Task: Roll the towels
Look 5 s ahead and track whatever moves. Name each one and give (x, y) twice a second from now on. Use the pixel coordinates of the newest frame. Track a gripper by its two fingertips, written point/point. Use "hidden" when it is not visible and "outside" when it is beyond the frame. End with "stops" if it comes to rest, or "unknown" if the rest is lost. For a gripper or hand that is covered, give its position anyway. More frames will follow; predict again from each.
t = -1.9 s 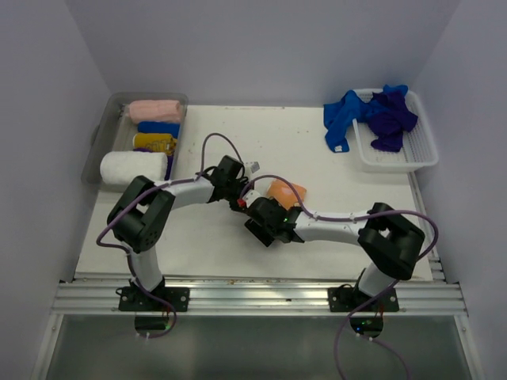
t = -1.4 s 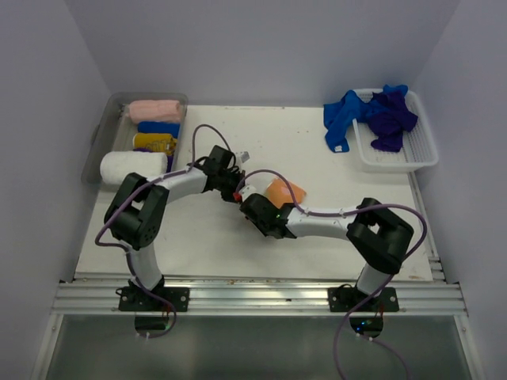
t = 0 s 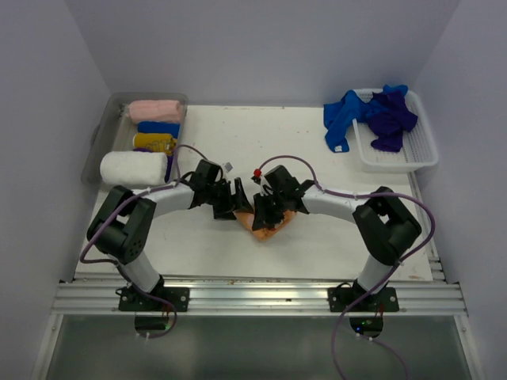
robot's left gripper: (236, 217)/(253, 211) (246, 218)/(247, 218) (246, 219)/(246, 219) (246, 219)/(246, 219) (233, 212)/(245, 208) (224, 216)/(241, 210) (234, 219)/(250, 213) (243, 217)/(255, 212) (251, 216)/(251, 216) (244, 220)/(245, 220) (243, 222)/(244, 222)
robot's right gripper: (254, 228)/(256, 228) (250, 232)/(267, 222) (247, 238)/(257, 223) (254, 234)/(254, 234) (253, 228)/(253, 228) (251, 231)/(251, 231) (254, 229)/(254, 229) (255, 229)/(255, 229) (255, 225)/(257, 229) (252, 220)/(265, 214) (245, 249)/(251, 236)

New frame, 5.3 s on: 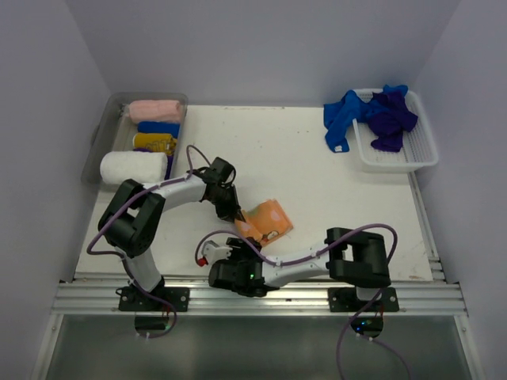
orange towel: (265, 222) (267, 219) (266, 218) (265, 221) (265, 225) (265, 225) (265, 226) (265, 225) (266, 226) (266, 230) (263, 234)
robot's left gripper: (243, 222)/(243, 222) (242, 220)/(244, 219) (231, 211)/(248, 203) (238, 220)/(255, 212) (237, 220)/(253, 212) (244, 219)/(251, 215) (247, 219)/(248, 218) (246, 220)/(247, 220) (243, 223)/(250, 219) (238, 220)/(253, 211) (243, 222)/(257, 214)
robot's right gripper: (244, 251)/(249, 237) (253, 236)/(253, 235) (257, 233)/(257, 233) (257, 233)/(257, 233) (256, 236)/(256, 235) (256, 235)/(256, 235) (259, 233)/(272, 226) (243, 239)/(253, 225) (254, 236)/(254, 235) (257, 238)/(258, 238) (253, 236)/(254, 236)

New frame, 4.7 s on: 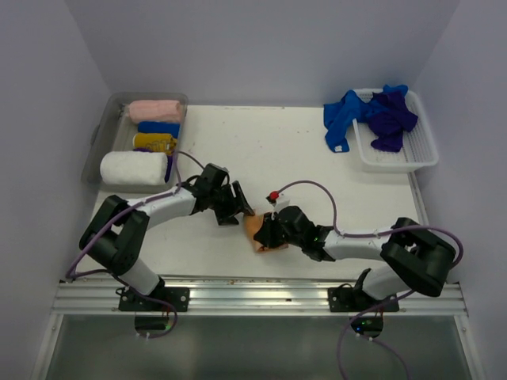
orange towel: (265, 232) (261, 236) (252, 237) (248, 236) (246, 235) (245, 234) (249, 229) (249, 229) (248, 232) stops
robot's left gripper: (239, 222)/(253, 214) (248, 224)/(258, 219) (243, 222)/(245, 221) (232, 224)/(233, 223) (233, 225)/(234, 225) (234, 224)/(235, 223) (239, 221)/(240, 221) (236, 221)/(237, 221) (236, 222)/(238, 222) (234, 221)/(236, 221) (233, 223)/(245, 218)
robot's right gripper: (255, 237)/(256, 236) (251, 237)/(251, 237) (250, 228)/(259, 226) (244, 241)/(256, 233) (257, 245)/(270, 243) (260, 231)/(260, 231) (262, 222)/(262, 222) (266, 220)/(274, 217) (233, 234)/(245, 225) (231, 236)/(243, 228) (238, 237)/(239, 236)

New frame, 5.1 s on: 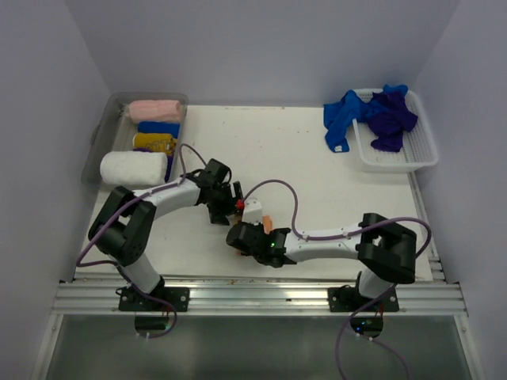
orange towel: (253, 235) (257, 234) (254, 237) (253, 237) (251, 238) (247, 234) (247, 220) (249, 216) stops
robot's left gripper: (230, 223)/(248, 216) (229, 224)/(247, 215) (243, 228)/(255, 221) (247, 225)/(248, 224) (245, 225)/(245, 225) (240, 226)/(241, 226) (239, 209)/(240, 208) (237, 212)/(238, 212) stops
robot's right gripper: (243, 239)/(245, 239) (250, 238)/(251, 238) (247, 242)/(248, 242) (242, 235)/(249, 235) (264, 236)/(276, 237) (259, 233)/(259, 233) (259, 209)/(259, 209) (262, 205)/(271, 204) (236, 225)/(248, 215) (227, 230)/(237, 218) (235, 224)/(245, 214)

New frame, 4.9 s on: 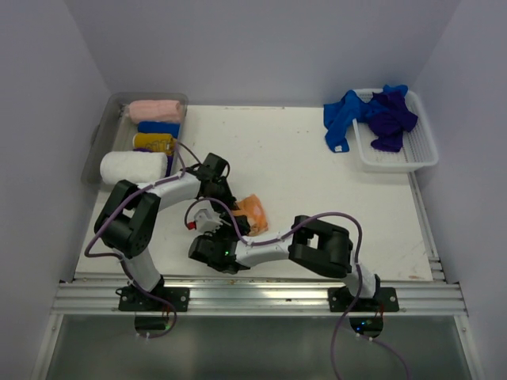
robot's left gripper: (237, 213)/(238, 213) (237, 213)/(238, 212) (225, 213)/(245, 201) (229, 215)/(247, 203) (233, 218)/(250, 207) (239, 216)/(247, 211) (239, 216)/(245, 212) (238, 217)/(245, 212) (231, 219)/(251, 208) stops
robot's right gripper: (234, 225)/(244, 215) (241, 221)/(243, 219) (248, 216)/(251, 215) (250, 212)/(253, 212) (243, 217)/(245, 217) (243, 218)/(251, 219) (238, 220)/(253, 212) (239, 232)/(250, 220) (250, 220)/(254, 217) (247, 220)/(250, 218) (244, 218)/(248, 217)

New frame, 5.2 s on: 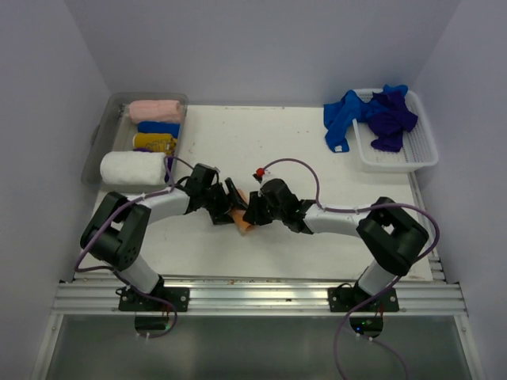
orange towel: (242, 212) (241, 212) (239, 199) (234, 171) (194, 141) (155, 132) (150, 141) stops
robot's left gripper: (234, 220)/(249, 208) (234, 218)/(247, 208) (242, 212)/(246, 209) (240, 185)/(244, 182) (167, 126)/(169, 121) (153, 134)/(154, 128) (151, 147)/(152, 141) (149, 151)/(153, 137) (147, 153)/(152, 135) (141, 147)/(148, 128) (141, 127)/(148, 108)
robot's right gripper: (244, 218)/(248, 217) (243, 219)/(246, 218) (242, 220)/(257, 216) (278, 195)/(299, 192) (285, 205)/(307, 204) (282, 211)/(303, 210) stops

